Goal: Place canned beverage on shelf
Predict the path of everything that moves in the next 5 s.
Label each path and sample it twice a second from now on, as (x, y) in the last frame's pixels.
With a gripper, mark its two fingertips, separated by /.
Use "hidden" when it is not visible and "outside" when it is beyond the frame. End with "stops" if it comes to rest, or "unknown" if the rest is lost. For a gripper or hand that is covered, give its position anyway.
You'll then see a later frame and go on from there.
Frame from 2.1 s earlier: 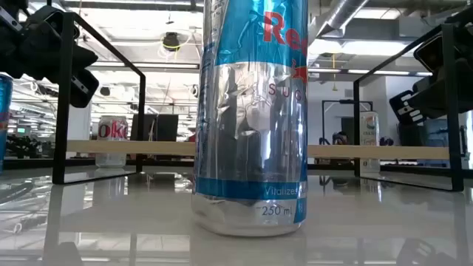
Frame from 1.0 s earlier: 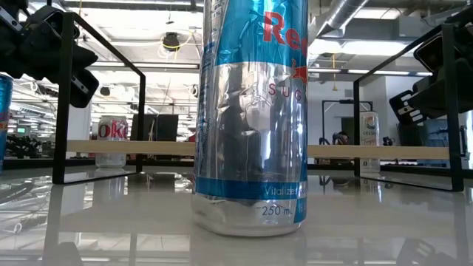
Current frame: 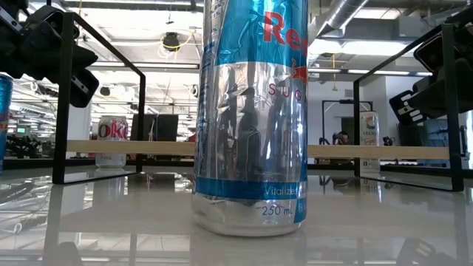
wooden shelf with black metal frame: (254, 133) (254, 133) (254, 133) (246, 128) (249, 134) stops
robot's left gripper: (93, 58)/(92, 57) (96, 56)/(96, 55) (123, 66)/(123, 65) (125, 69)/(125, 68) stops
robot's right gripper: (413, 106)/(410, 107) (413, 106)/(410, 107) (399, 80)/(397, 82) (373, 57)/(372, 58) (402, 81)/(402, 81) (415, 78)/(415, 78) (449, 64)/(448, 65) (472, 75)/(471, 76) (461, 64)/(459, 65) (463, 58)/(462, 59) outside

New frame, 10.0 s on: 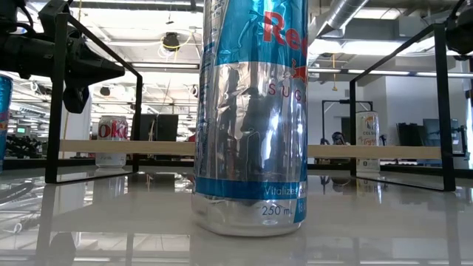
robot's right gripper: outside outside outside outside outside outside (471, 84)/outside (455, 77)/outside outside outside outside

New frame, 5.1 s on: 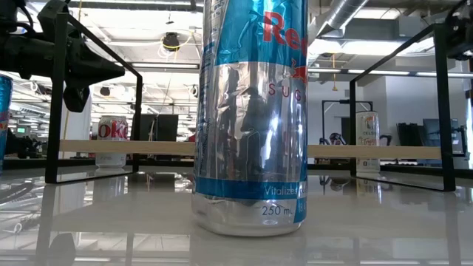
silver Diet Coke can: hidden (466, 102) (391, 65) (331, 55) (313, 81) (324, 99) (323, 108) (317, 109) stops
robot's right gripper: outside outside (372, 31)/(387, 35) (300, 29)/(309, 38) (312, 59)/(311, 68) (326, 79)/(321, 85) (321, 87)/(316, 94) (317, 85)/(313, 94) (316, 83)/(313, 93) (317, 68)/(315, 80) (311, 18)/(311, 37)

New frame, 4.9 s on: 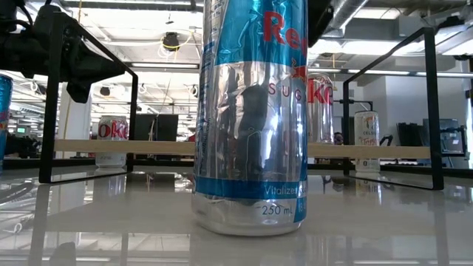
robot's left gripper: (124, 69)/(124, 69) (124, 69)/(124, 69) (123, 70)/(123, 70) (122, 70)/(122, 69) (105, 52)/(105, 51) (121, 38)/(121, 38) (135, 82)/(135, 82) (123, 101)/(133, 102) (107, 116)/(126, 118) (110, 113)/(128, 115) (114, 113)/(131, 113)
robot's right gripper: (311, 29)/(311, 46) outside outside outside outside (339, 26)/(338, 27) outside (359, 18)/(359, 18) (357, 27)/(356, 27) stops

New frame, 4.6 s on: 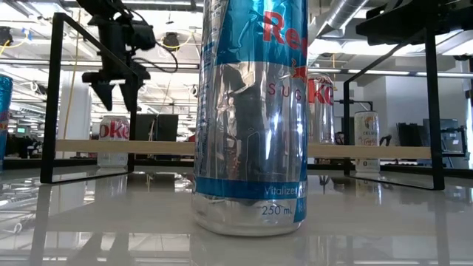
silver Diet Coke can: (113, 142) (114, 142) (114, 142) (116, 140) (137, 117) (182, 65) (257, 13) (297, 42) (294, 85) (289, 96) (287, 96)
robot's left gripper: (113, 109)/(131, 110) (111, 117)/(127, 118) (112, 127)/(128, 127) (114, 127)/(127, 127) (131, 112)/(143, 110) (176, 57)/(188, 46) (236, 1)/outside (289, 23)/outside (279, 64)/(293, 49) (276, 77)/(289, 61) (275, 85)/(294, 62)

